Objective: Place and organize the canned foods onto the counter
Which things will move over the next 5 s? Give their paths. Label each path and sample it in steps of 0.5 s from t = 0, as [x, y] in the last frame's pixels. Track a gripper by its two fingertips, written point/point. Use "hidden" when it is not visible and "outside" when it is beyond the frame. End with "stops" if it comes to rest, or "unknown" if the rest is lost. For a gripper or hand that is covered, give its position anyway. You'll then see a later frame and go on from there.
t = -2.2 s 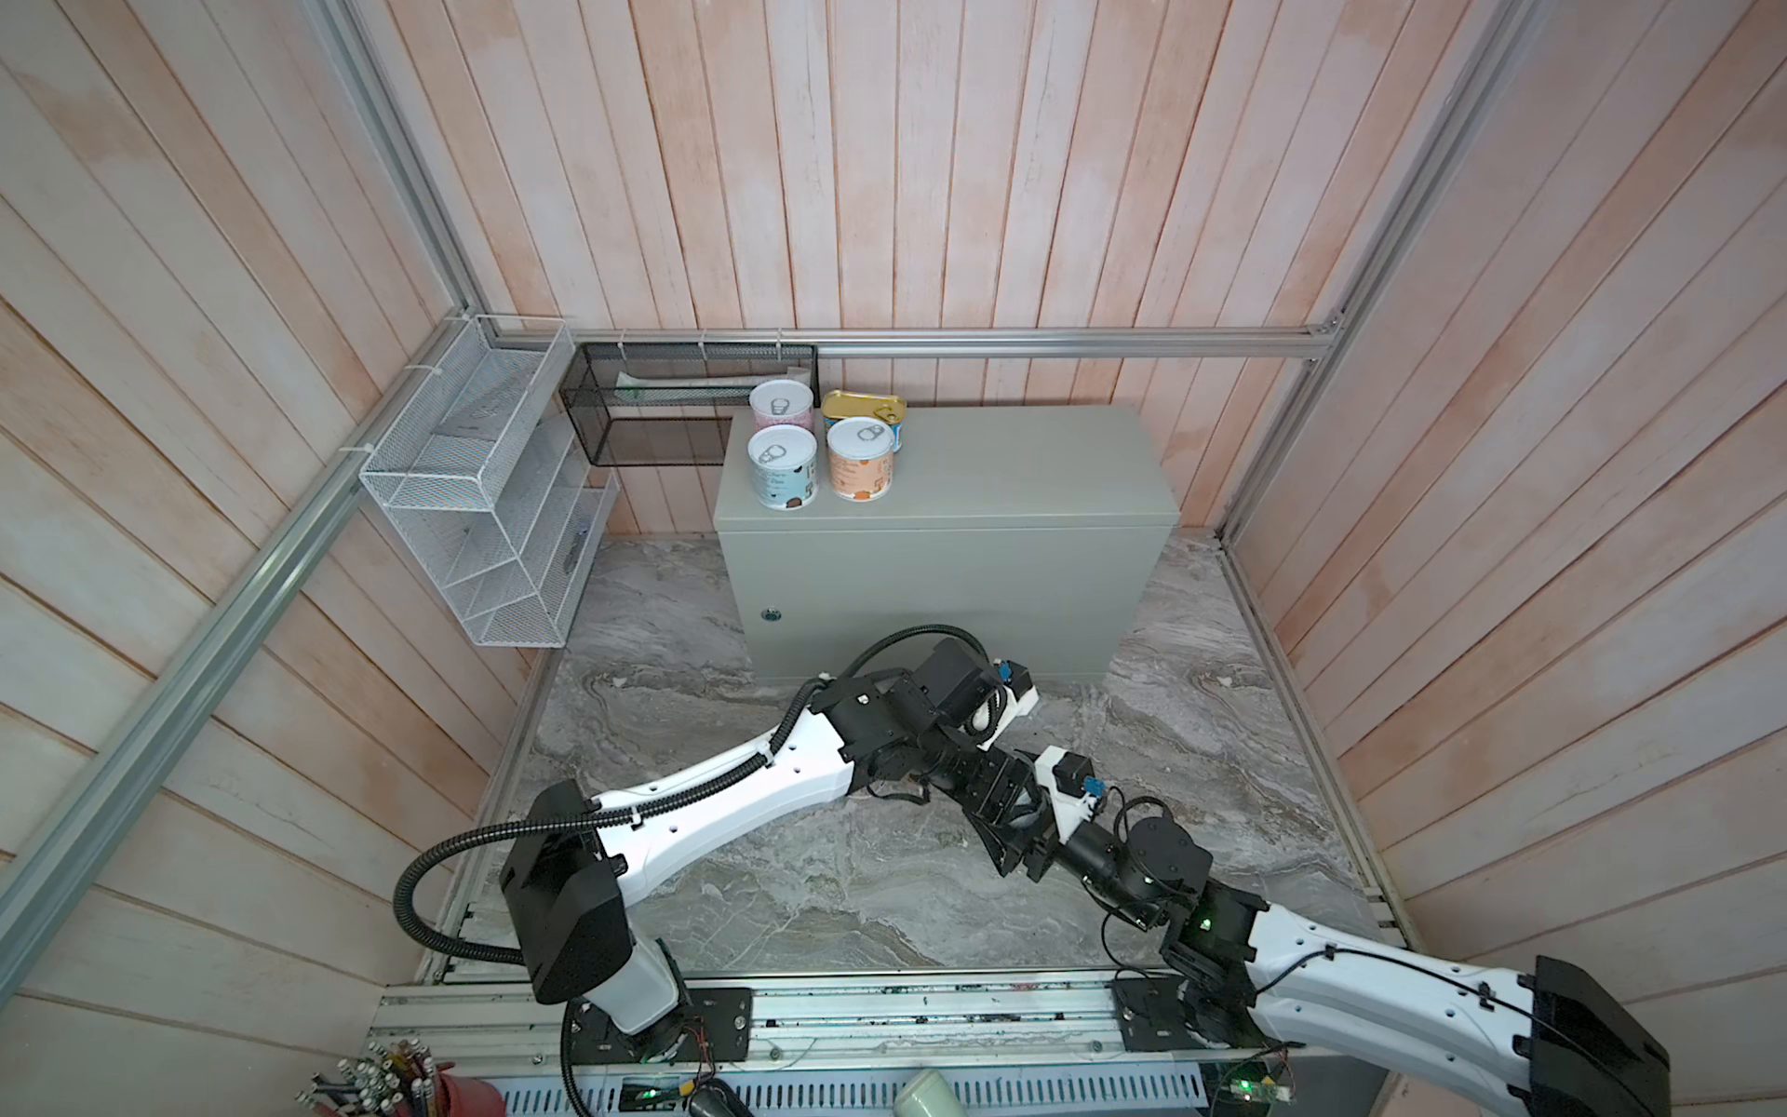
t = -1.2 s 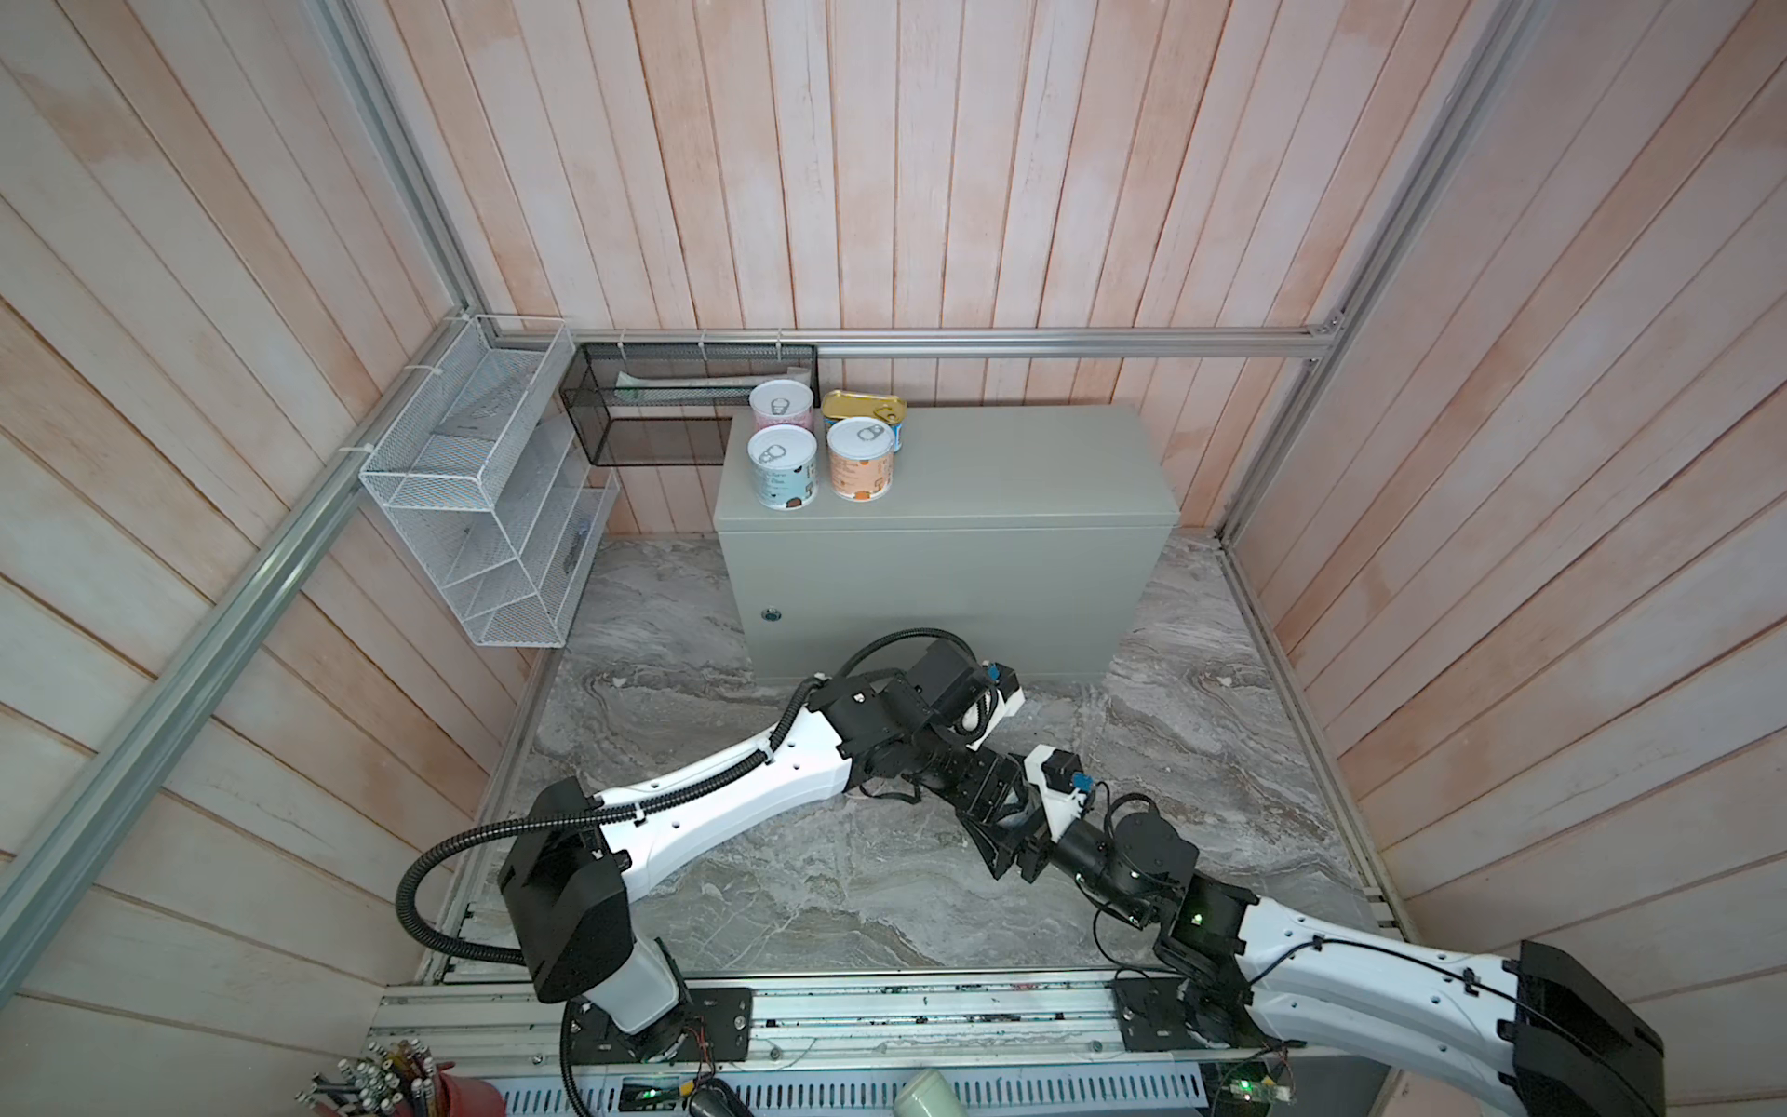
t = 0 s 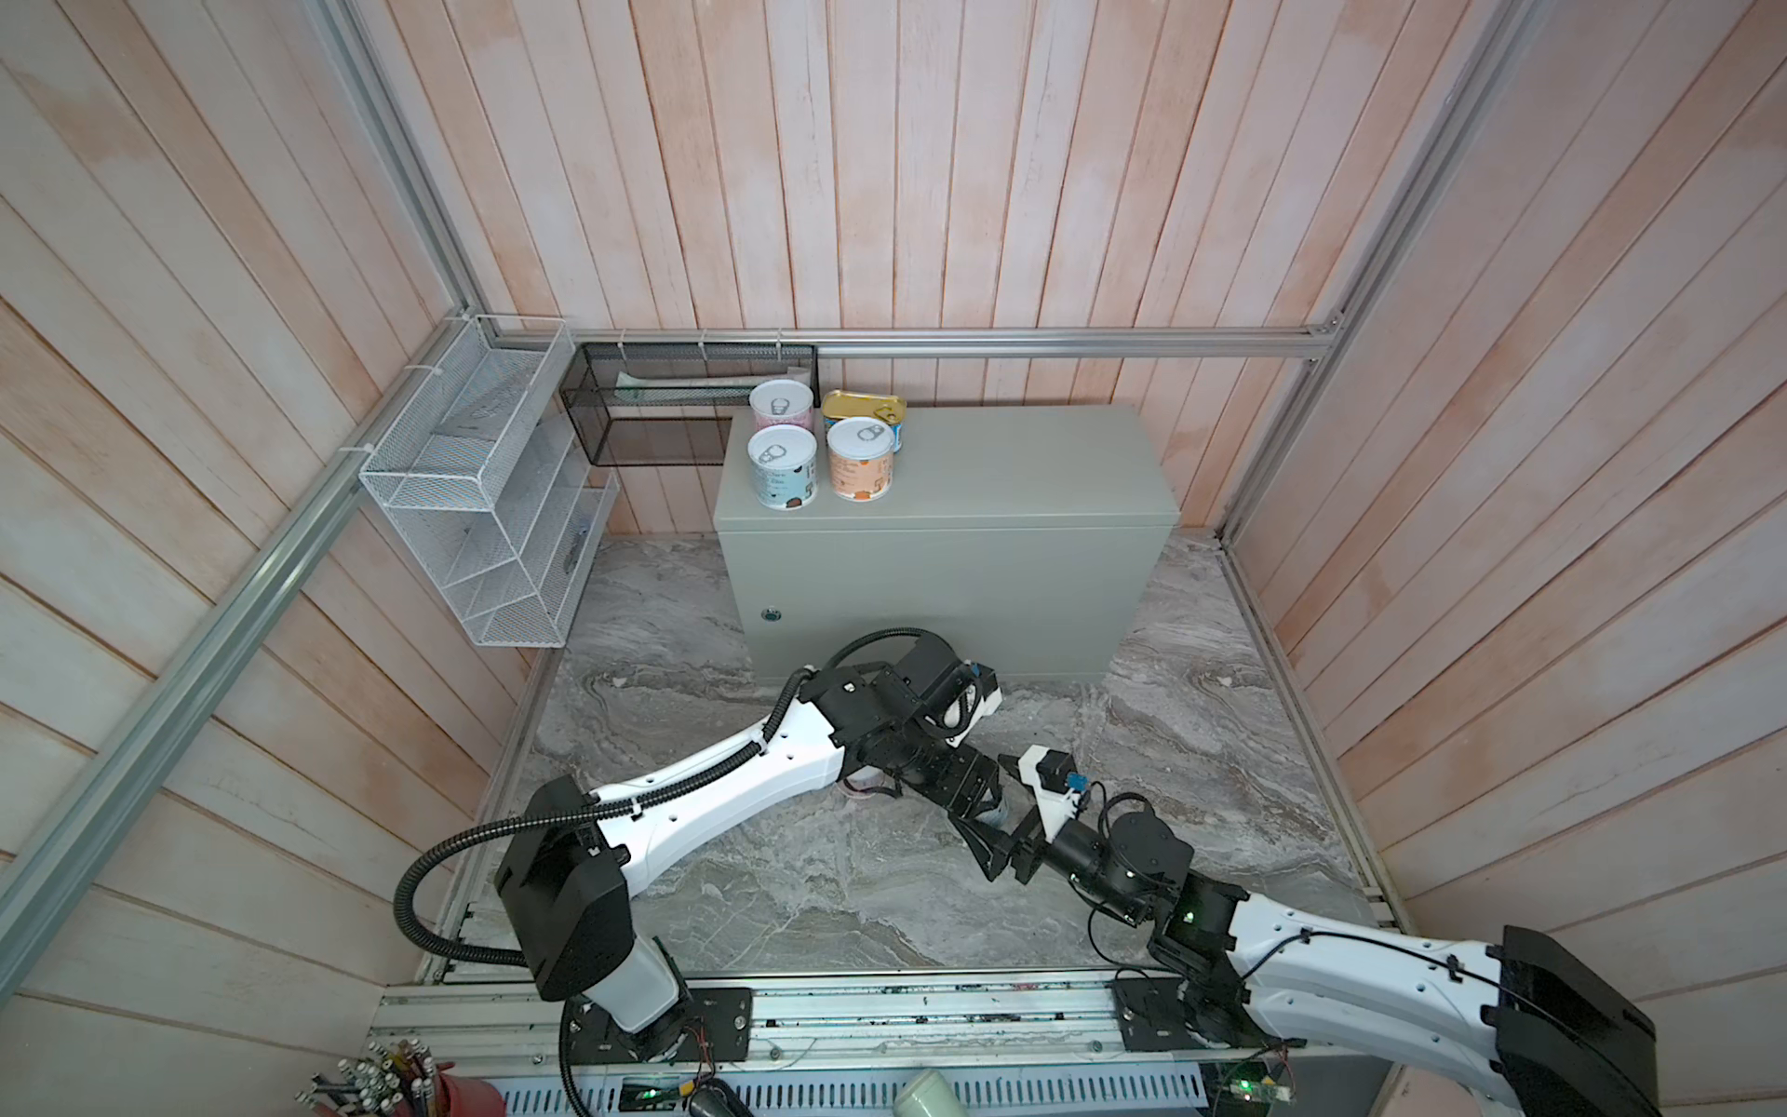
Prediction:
light teal can with white lid: [1005, 807] [1000, 813] [1008, 815] [1019, 813] [1022, 804] [1014, 782] [1011, 760] [1017, 734] [1034, 681] [990, 583] [972, 457]
robot's left gripper: [949, 777]/[997, 804] [959, 782]/[1005, 810] [970, 783]/[1015, 811] [976, 784]/[1024, 813] [961, 785]/[1020, 817] [932, 793]/[991, 826] [888, 755]/[951, 786] [840, 716]/[910, 744] [826, 739]/[893, 771] stops
robot's right gripper: [952, 811]/[999, 759] [945, 811]/[992, 759] [955, 808]/[990, 765] [964, 804]/[1001, 764] [970, 801]/[1009, 765] [981, 785]/[1025, 758] [966, 761]/[1011, 740] [983, 738]/[1030, 721] [1005, 676]/[1054, 658] [939, 581]/[997, 556] [926, 448]/[990, 427]

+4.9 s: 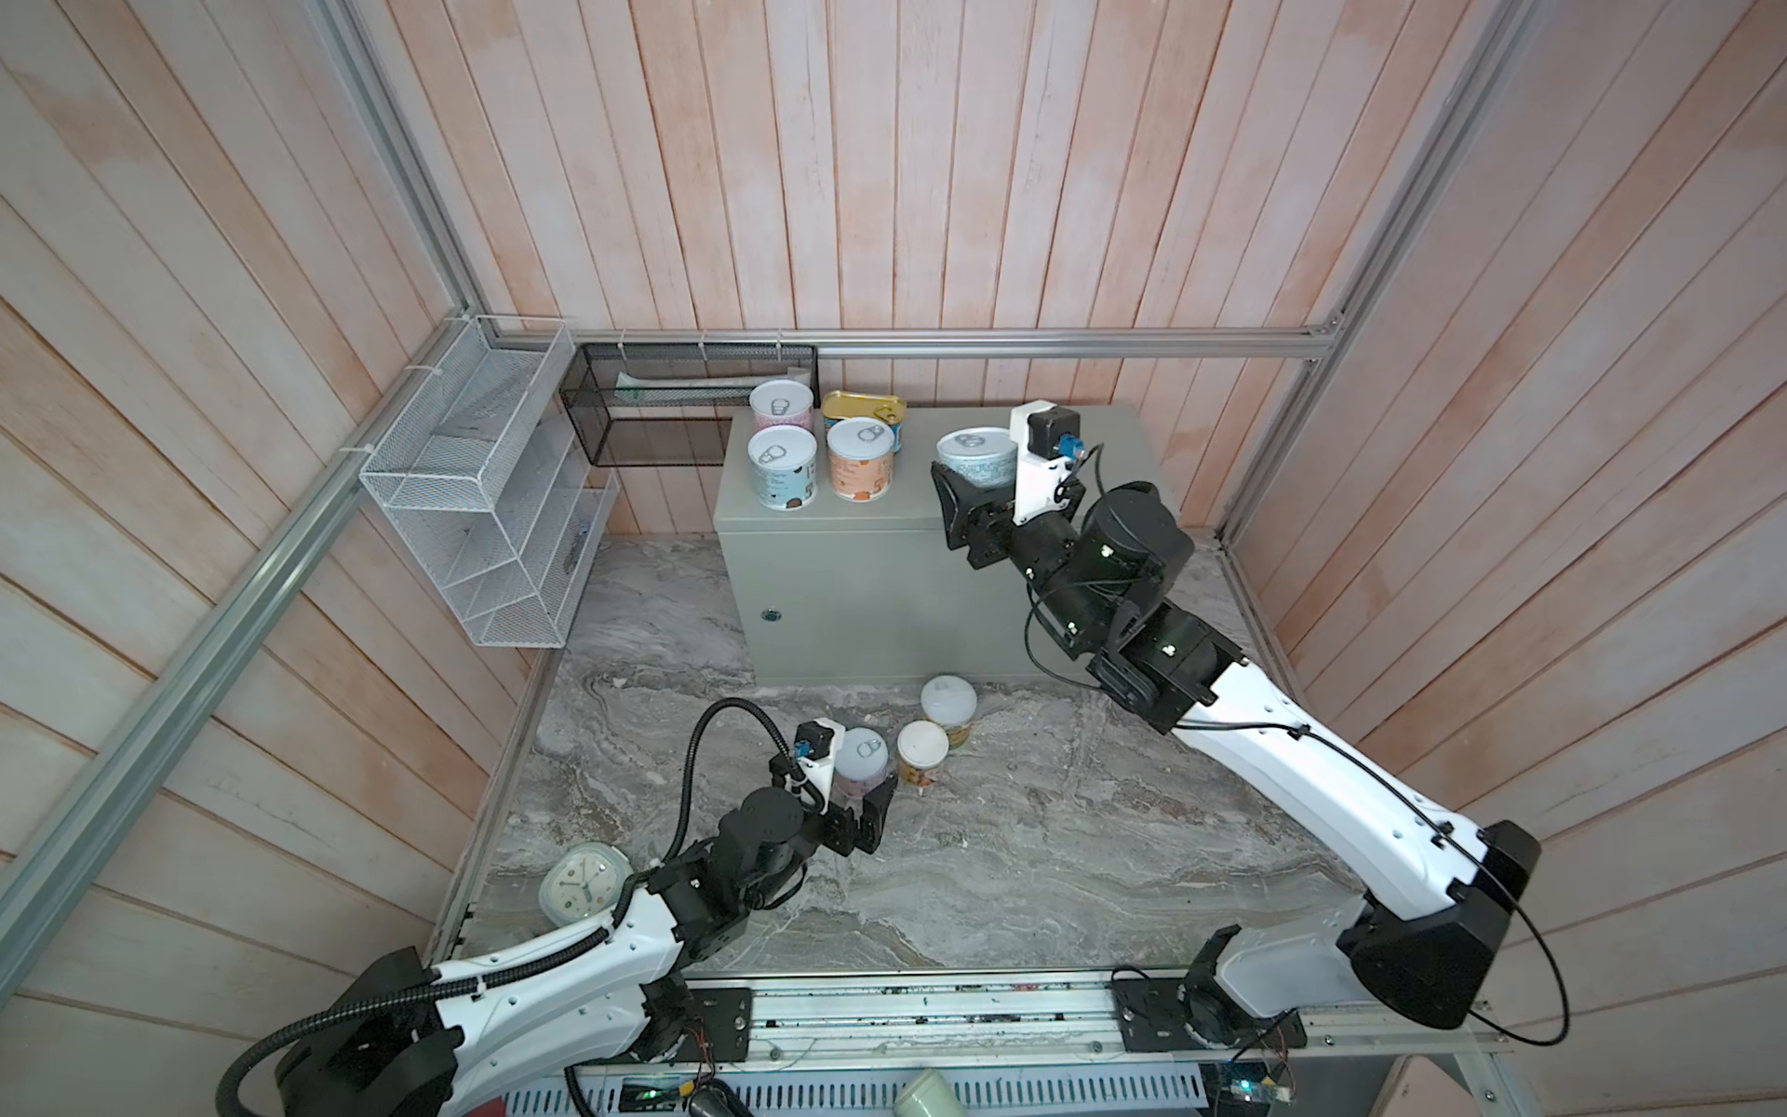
light teal can with white lid: [974, 469] [963, 408] [935, 399] [937, 403] stops
robot's right gripper: [933, 466]/[997, 444] [928, 401]/[989, 383] [902, 389]/[956, 374] [905, 388]/[960, 380] [899, 394]/[964, 387] [915, 395]/[986, 389] [1026, 468]/[1099, 469] [1098, 596]/[1161, 607] [1040, 684]/[1096, 696] [1022, 706]/[1077, 714] [1032, 711]/[1086, 720]

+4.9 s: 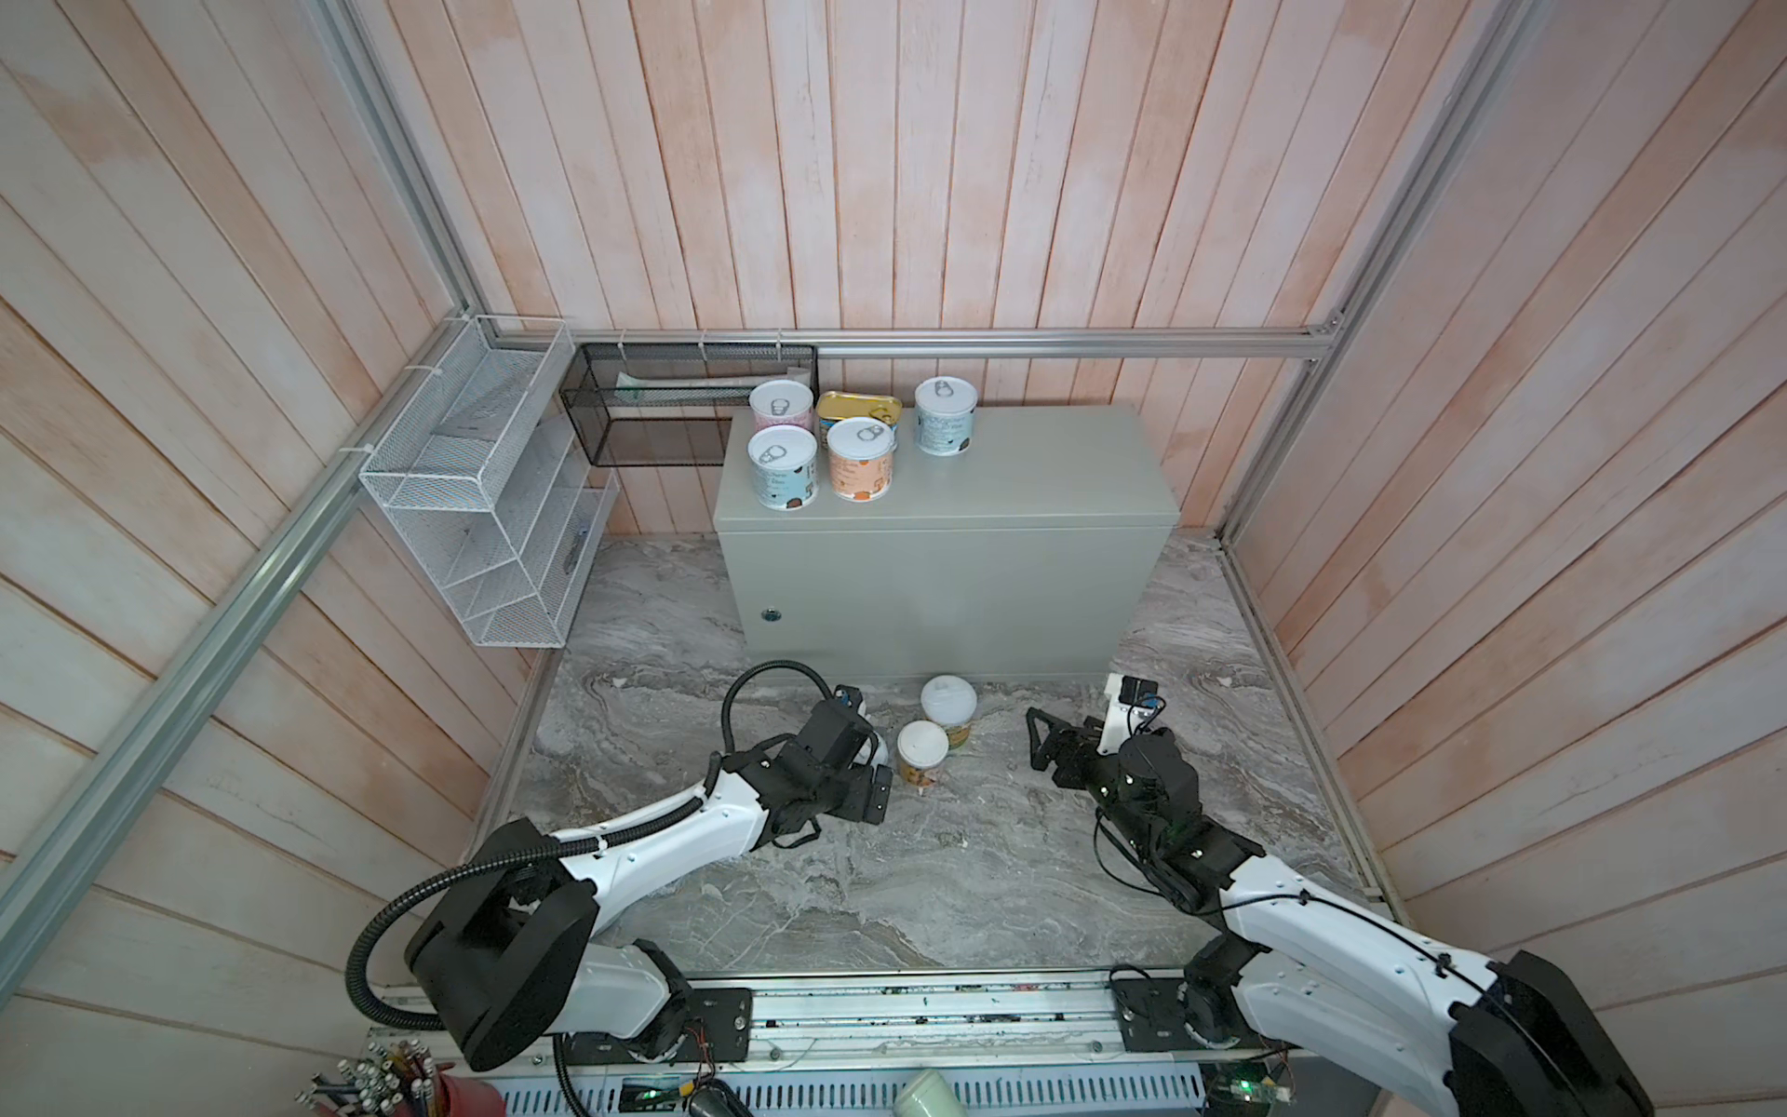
robot's left gripper: [820, 770]/[885, 786] [829, 764]/[881, 777] [836, 749]/[884, 762] [836, 736]/[888, 750] [842, 720]/[894, 735] [843, 721]/[893, 736] [839, 730]/[892, 748] [841, 732]/[889, 748] [832, 734]/[881, 751] [831, 736]/[881, 753] [847, 730]/[897, 747]
robot's right gripper: [1030, 712]/[1085, 721] [1037, 724]/[1091, 734] [1035, 727]/[1089, 737] [1031, 732]/[1085, 742] [1031, 730]/[1084, 740] [1033, 730]/[1086, 741] [1029, 736]/[1082, 747] [1028, 736]/[1081, 746] [1024, 740]/[1076, 750] [1024, 738]/[1076, 747] [1000, 756]/[1053, 754]

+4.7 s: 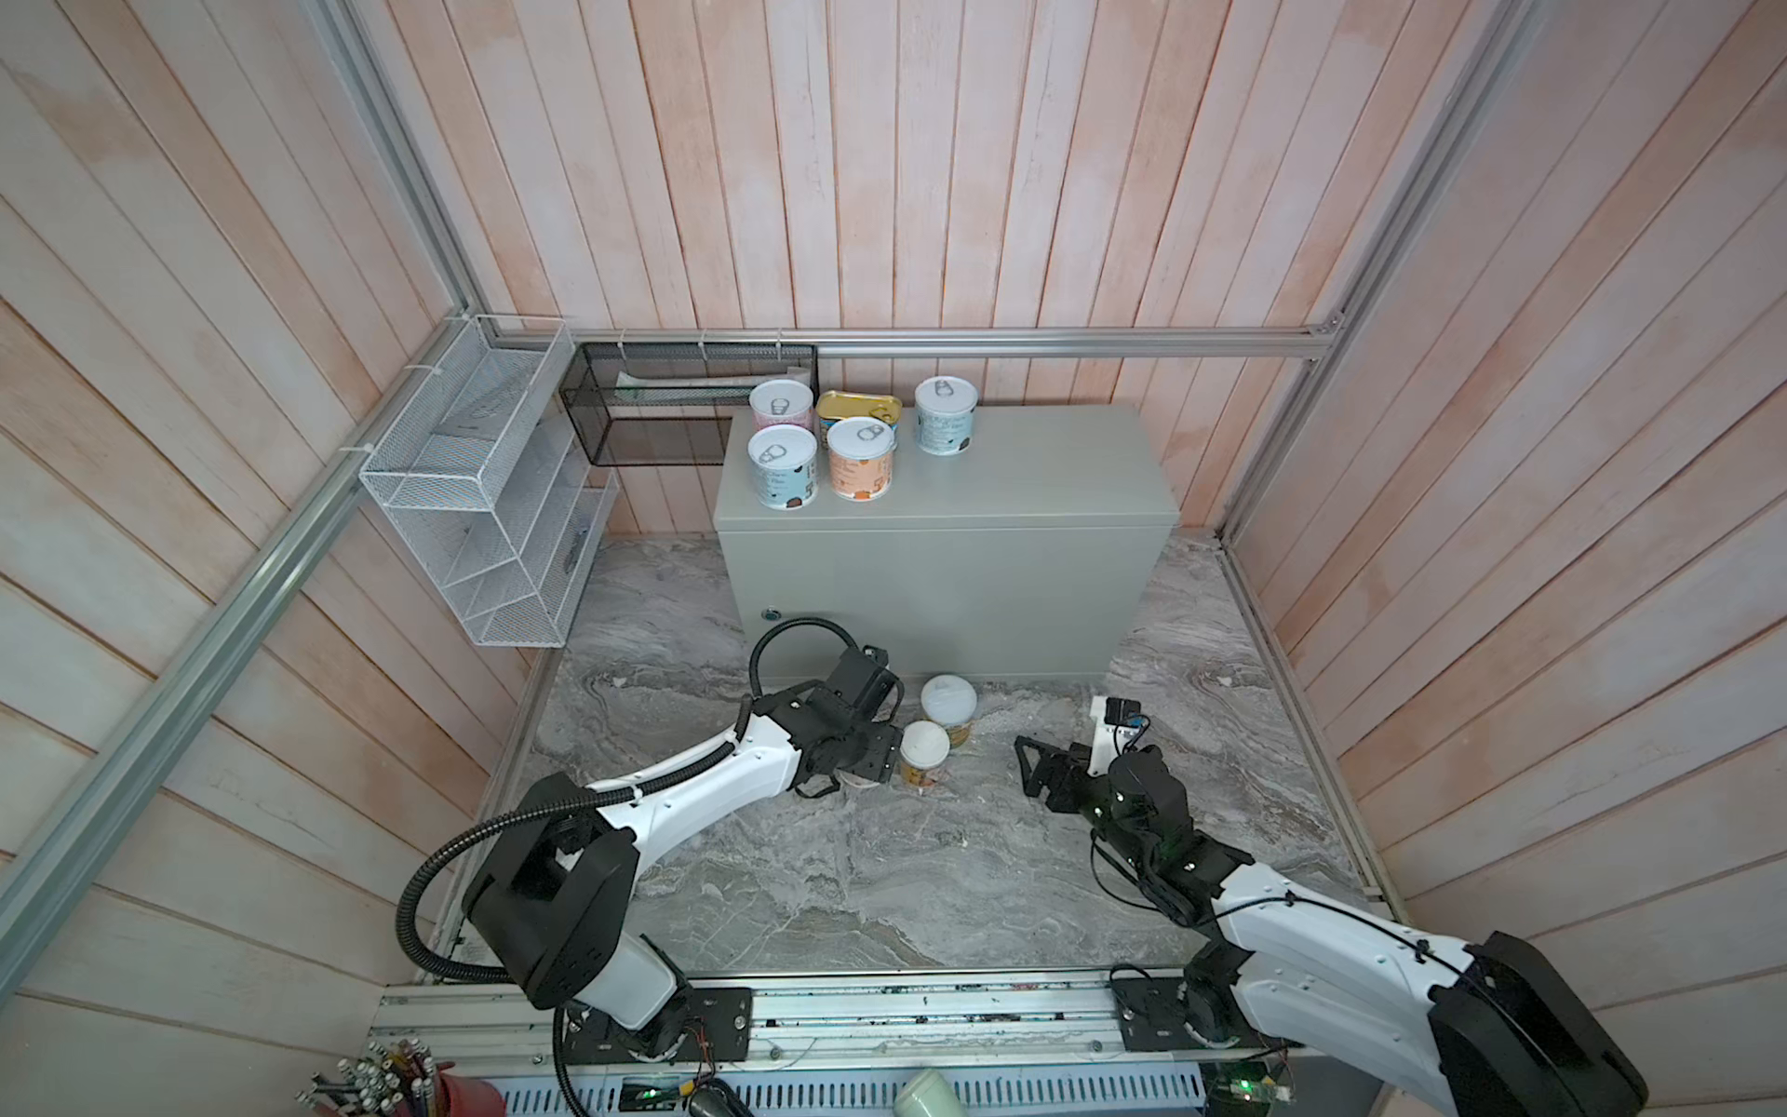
pink can with white lid: [863, 757] [875, 752] [886, 749] [894, 750] [903, 751] [929, 756] [951, 761] [964, 772] [974, 780] stops
robot's left gripper: [841, 734]/[890, 751] [850, 730]/[900, 747] [858, 722]/[909, 739] [857, 722]/[907, 739] [875, 715]/[926, 734] [909, 729]/[959, 752] [927, 729]/[975, 753] [935, 735]/[984, 758] [954, 747]/[1001, 770] stops
robot's right gripper: [1018, 741]/[1070, 748] [981, 765]/[1035, 754] [951, 778]/[1004, 752] stops

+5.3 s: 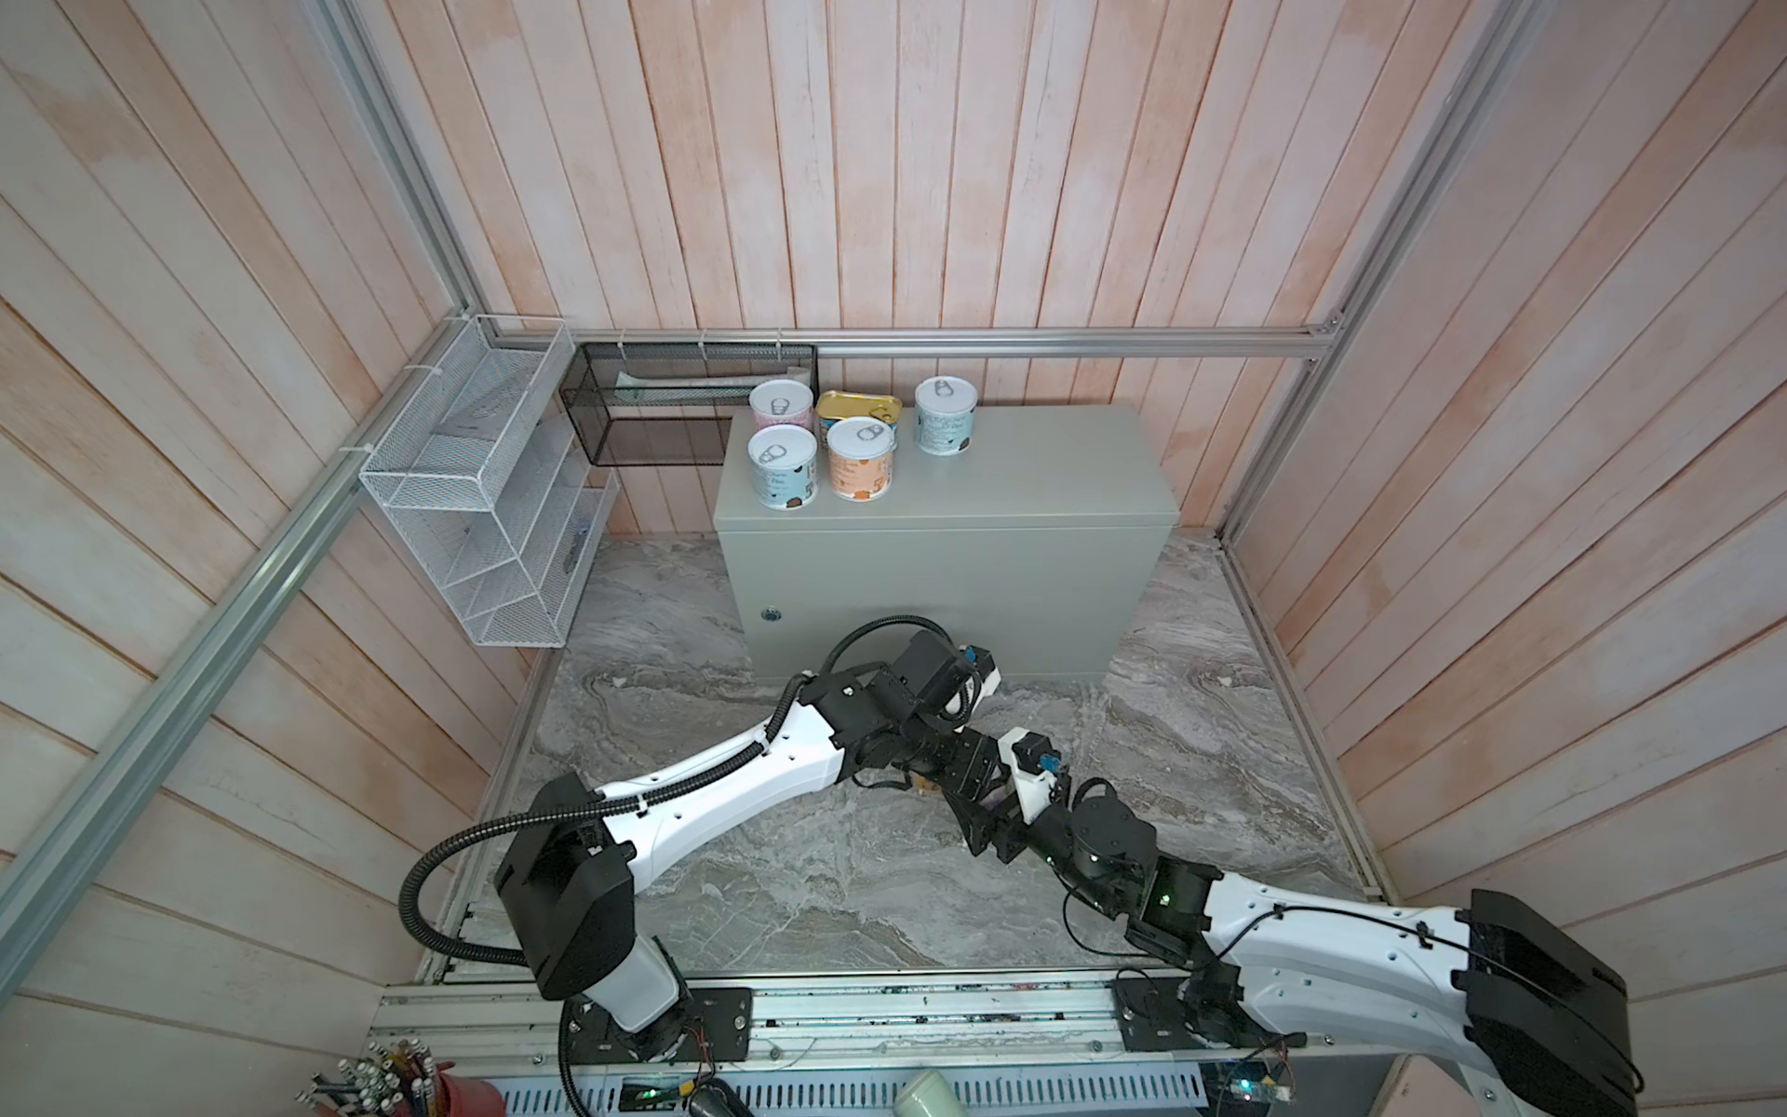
pink can with white lid: [983, 790] [991, 796] [1016, 799] [1020, 779] [1027, 747] [1028, 718] [1020, 690] [1006, 653] [1020, 562] [1021, 460] [1016, 395]
robot's left gripper: [958, 756]/[1006, 779] [962, 757]/[1010, 780] [977, 757]/[1022, 779] [942, 744]/[1003, 765] [912, 740]/[975, 761] [877, 747]/[937, 777] [870, 748]/[928, 783] [872, 751]/[928, 784] [870, 749]/[927, 782] [860, 741]/[919, 774] [850, 746]/[910, 777]
robot's right gripper: [944, 787]/[1000, 745] [952, 789]/[996, 754] [969, 788]/[1012, 754] [988, 773]/[1035, 748] [1000, 756]/[1051, 740] [998, 724]/[1051, 715] [986, 684]/[1041, 677] [970, 651]/[1026, 642] [985, 558]/[1048, 549] [981, 456]/[1051, 439] [971, 399]/[1037, 380]

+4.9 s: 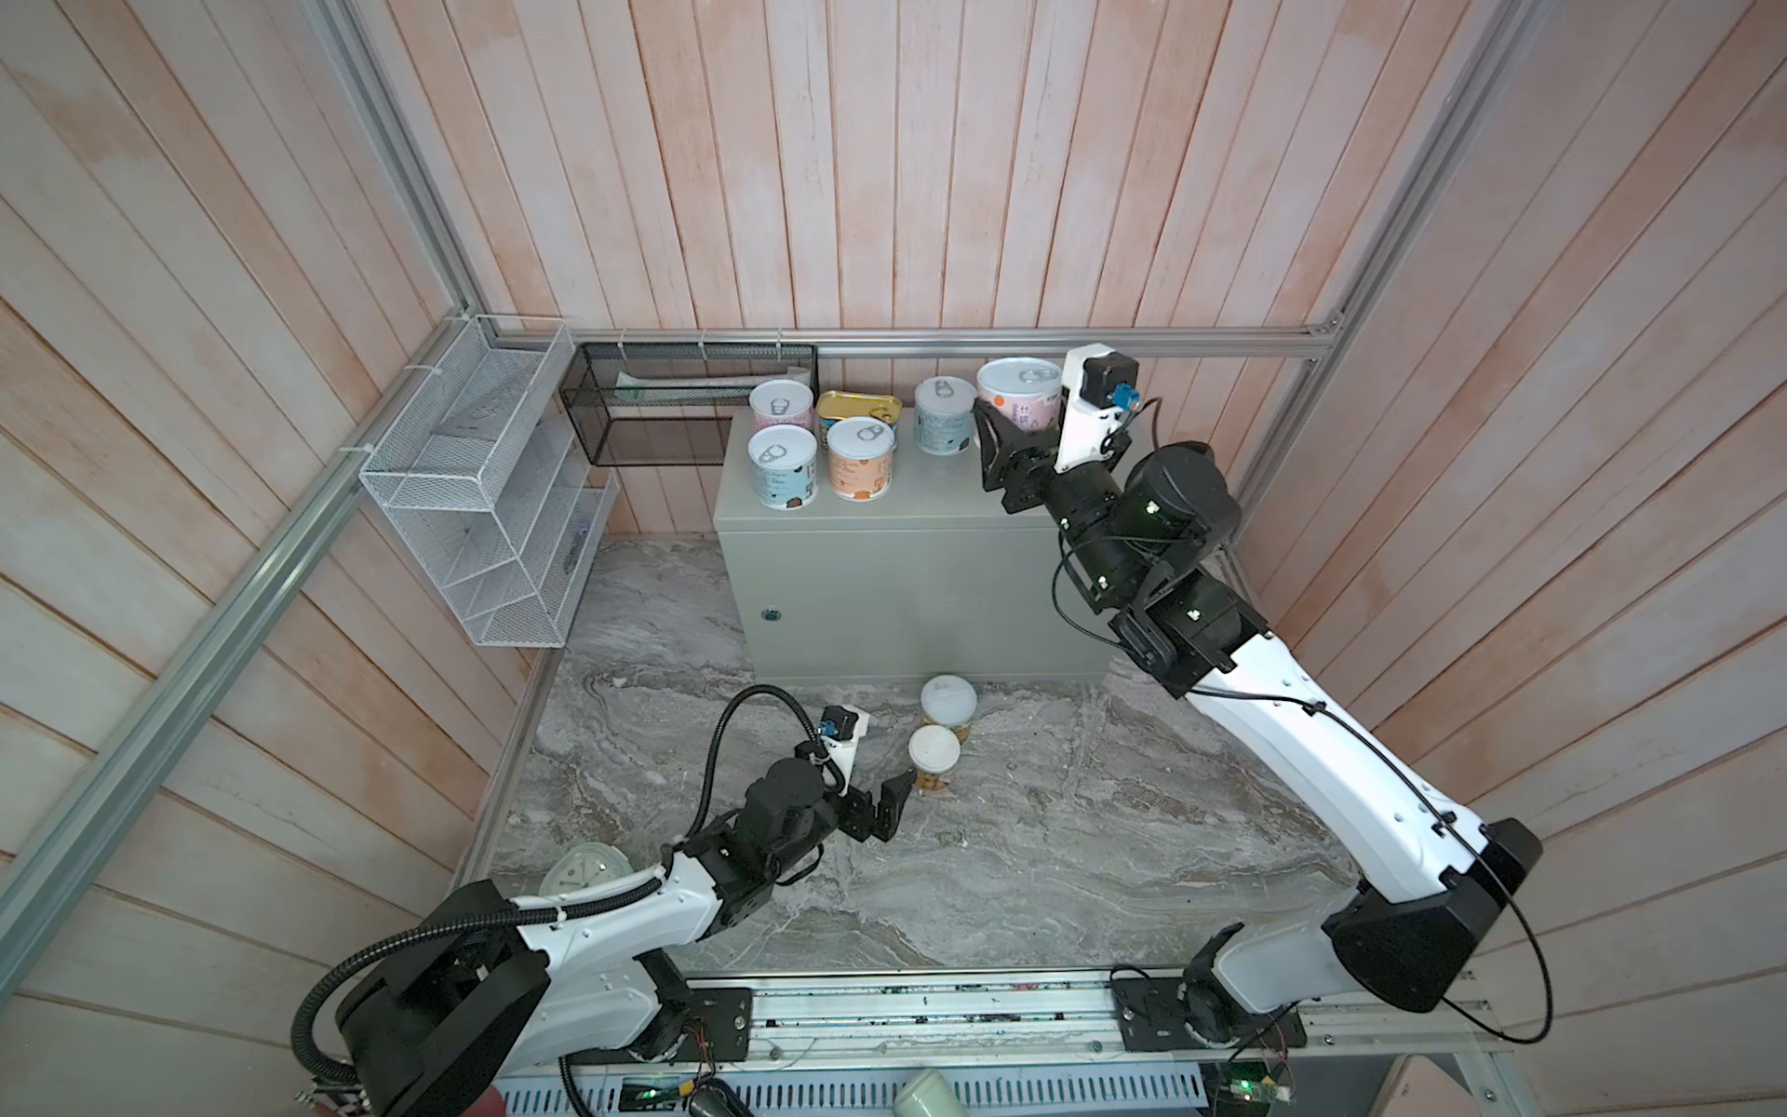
pink can with white lid: [1019, 402] [1000, 380] [964, 403] [956, 413] [947, 437] [941, 455] stops
robot's right gripper: [974, 403]/[1041, 385] [961, 373]/[1019, 358] [925, 398]/[977, 386] [920, 411]/[971, 400] [916, 443]/[965, 430] [903, 455]/[970, 438] [943, 470]/[1015, 455] [1030, 530]/[1110, 521] [1066, 659]/[1138, 657] [1048, 708]/[1113, 705] [1041, 725]/[1102, 725]

